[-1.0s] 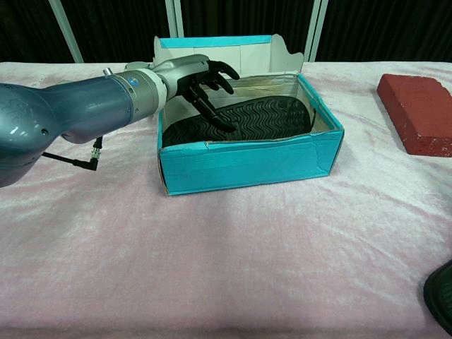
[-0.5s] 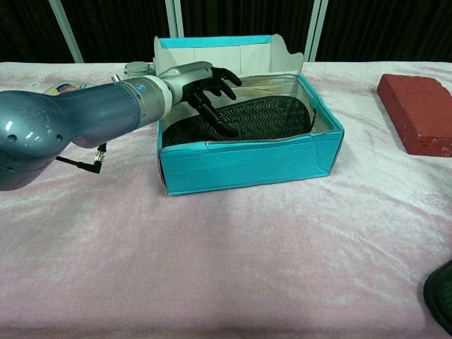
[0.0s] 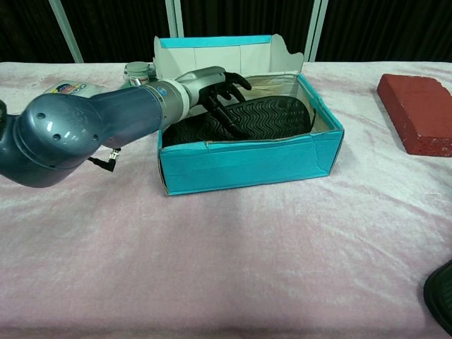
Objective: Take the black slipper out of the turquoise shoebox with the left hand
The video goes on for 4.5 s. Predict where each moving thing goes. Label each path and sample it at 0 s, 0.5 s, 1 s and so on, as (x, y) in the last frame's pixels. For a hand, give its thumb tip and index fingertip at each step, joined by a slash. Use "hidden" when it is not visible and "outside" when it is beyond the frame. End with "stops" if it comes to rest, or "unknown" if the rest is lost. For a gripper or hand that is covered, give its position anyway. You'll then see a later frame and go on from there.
black slipper: (237, 129) (239, 130) (222, 93) (206, 73) (188, 112) (192, 85) (159, 43) (12, 52) (1, 116) (11, 139)
turquoise shoebox: (245, 124) (248, 124) (230, 106) (223, 90) (204, 123) (205, 128) stops
five-fingered robot hand: (248, 137)/(250, 88) (256, 135)/(263, 102) (241, 87)/(249, 63) (220, 62)/(233, 37) (211, 104)/(215, 79) (203, 74)/(211, 47) (227, 30)/(226, 0) outside outside (11, 131)/(17, 75)

